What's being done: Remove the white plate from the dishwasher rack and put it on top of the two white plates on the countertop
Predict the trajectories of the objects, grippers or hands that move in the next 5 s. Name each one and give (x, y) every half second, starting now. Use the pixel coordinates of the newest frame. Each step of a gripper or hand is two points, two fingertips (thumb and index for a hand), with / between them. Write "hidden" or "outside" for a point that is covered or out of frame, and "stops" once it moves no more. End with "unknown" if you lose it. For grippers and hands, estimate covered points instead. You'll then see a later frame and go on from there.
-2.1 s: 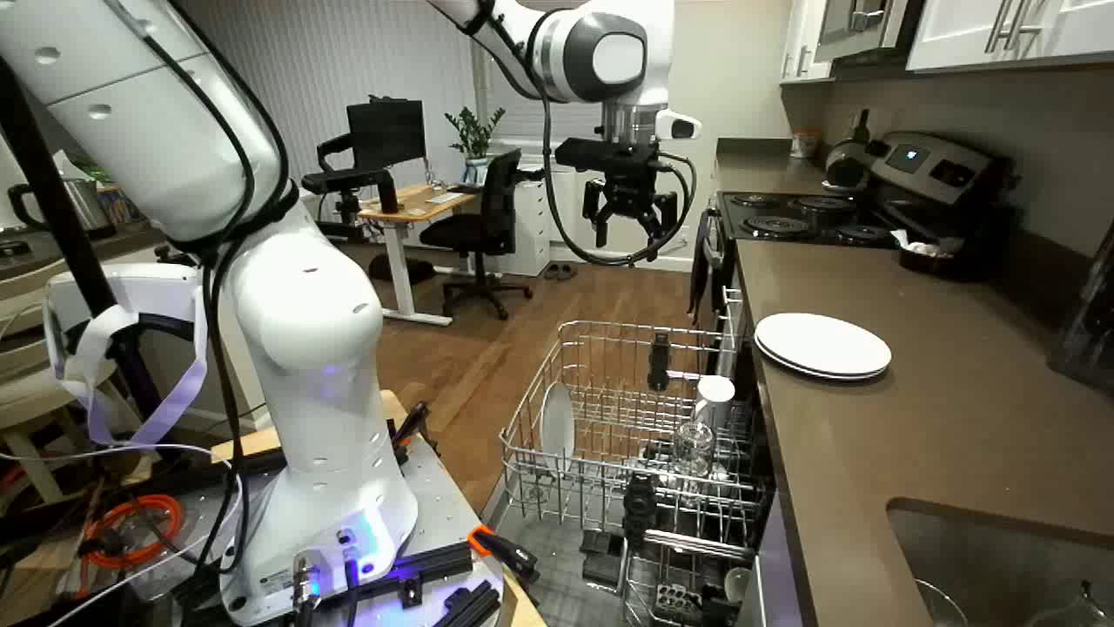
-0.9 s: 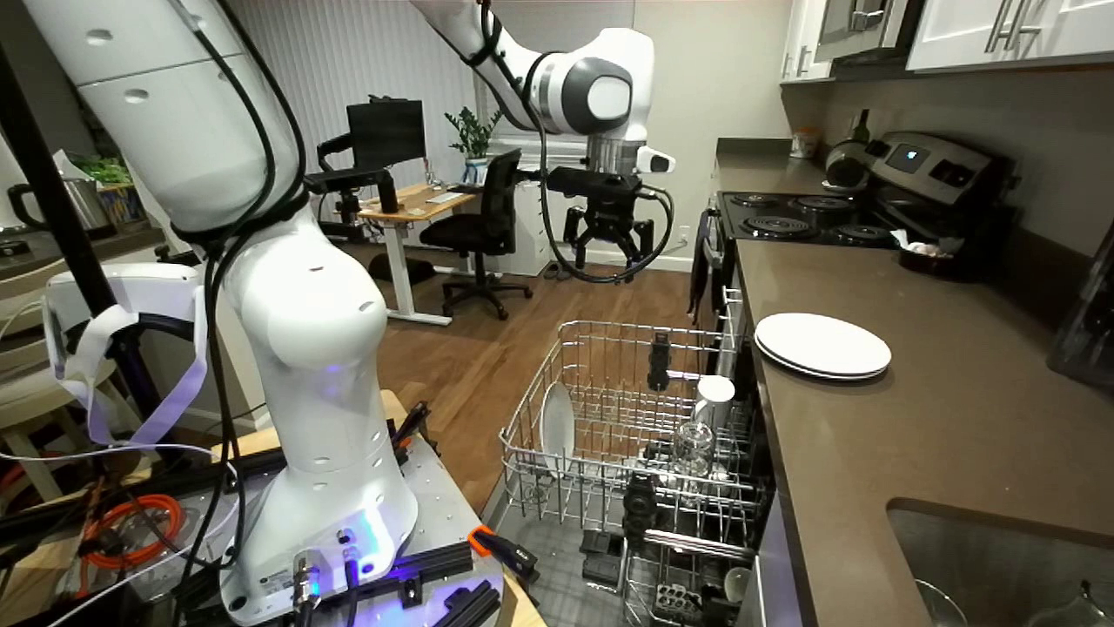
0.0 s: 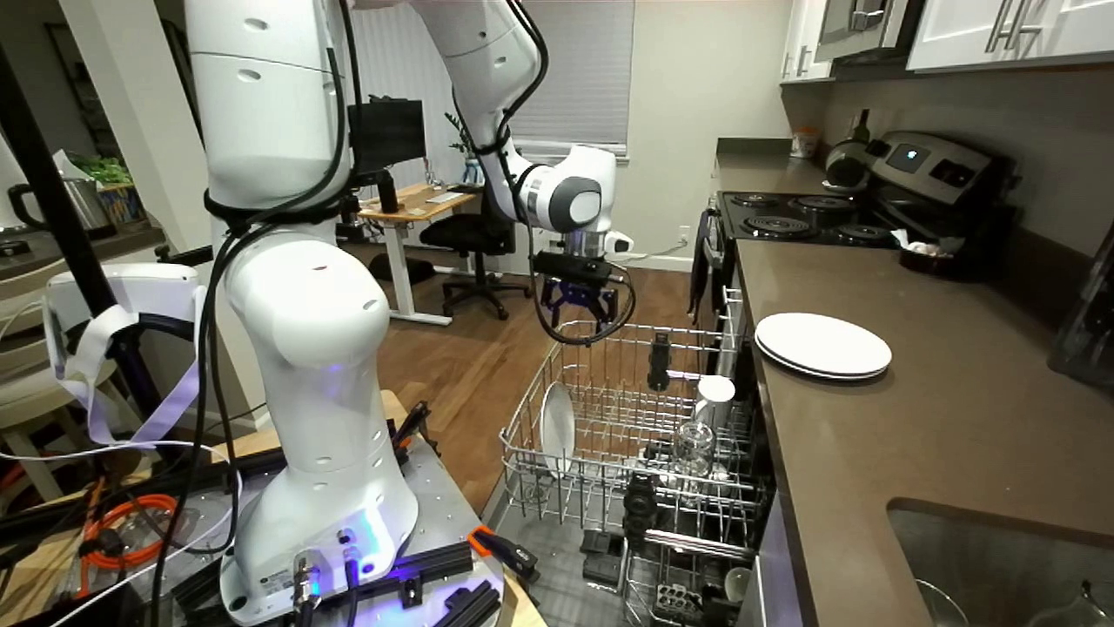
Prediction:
white plate: (557, 428) (557, 428) (557, 428) (557, 428) (557, 428) (557, 426) (559, 421) (561, 406) (595, 378) (624, 352) (652, 326)
gripper: (596, 338)/(556, 327) (559, 371)/(522, 358) (550, 389)/(520, 378) (551, 398)/(524, 388) (548, 400)/(540, 398) (549, 398)/(547, 397) (555, 393)/(552, 392) (555, 374)/(552, 373) (587, 341)/(584, 341) (612, 314)/(609, 315) (629, 292)/(626, 293)

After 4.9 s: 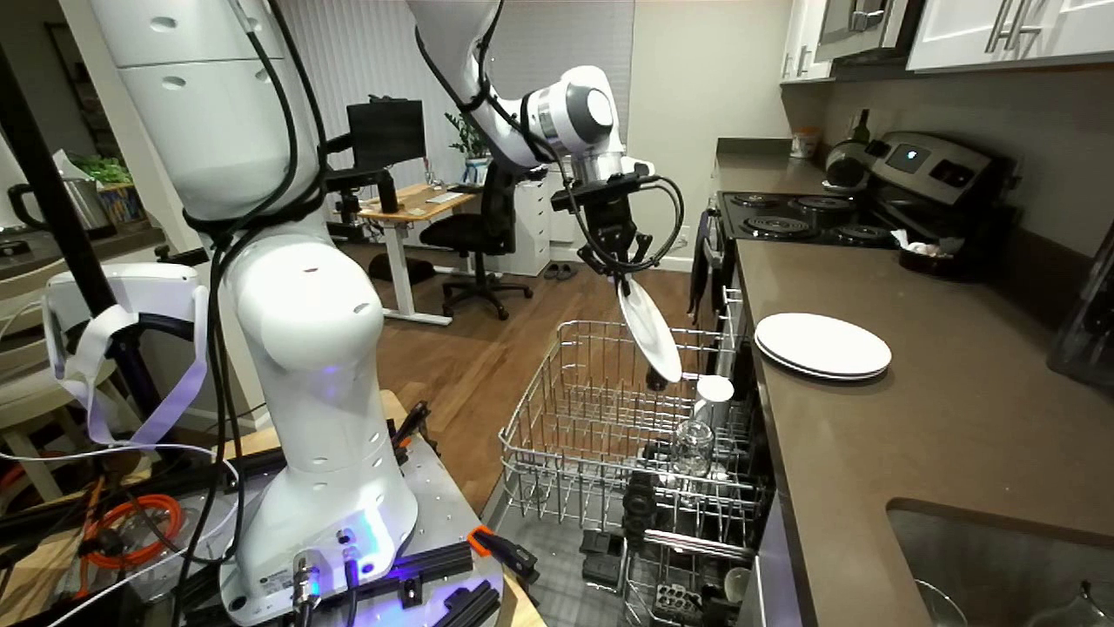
white plate: (649, 329) (674, 305) (704, 289) (735, 283) (767, 293) (802, 307) (826, 317) (837, 320) (842, 319) (840, 324) (836, 331)
human hand: outside outside outside outside outside outside (5, 211)/(18, 231) (20, 224)/(26, 239) (19, 232)/(28, 244) (14, 236)/(23, 248) (10, 239)/(17, 252)
gripper: (627, 296)/(623, 296) (647, 271)/(643, 272) (669, 254)/(666, 255) (699, 251)/(696, 253) (728, 264)/(724, 266) (766, 279)/(763, 281) (784, 288)/(780, 290) (793, 296)/(790, 298) (796, 295)/(793, 297) (796, 298)/(793, 300) (797, 310)/(780, 320)

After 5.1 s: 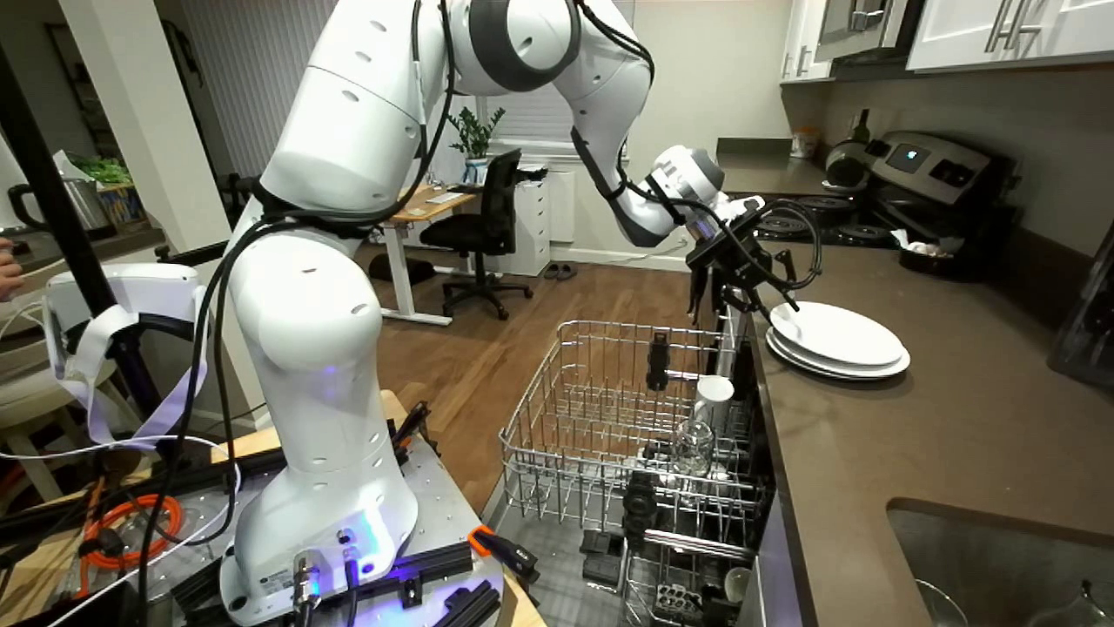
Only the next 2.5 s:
gripper: (798, 311)/(777, 323) (804, 301)/(765, 324) (781, 292)/(736, 314) (718, 281)/(673, 292) (638, 255)/(593, 255) unknown

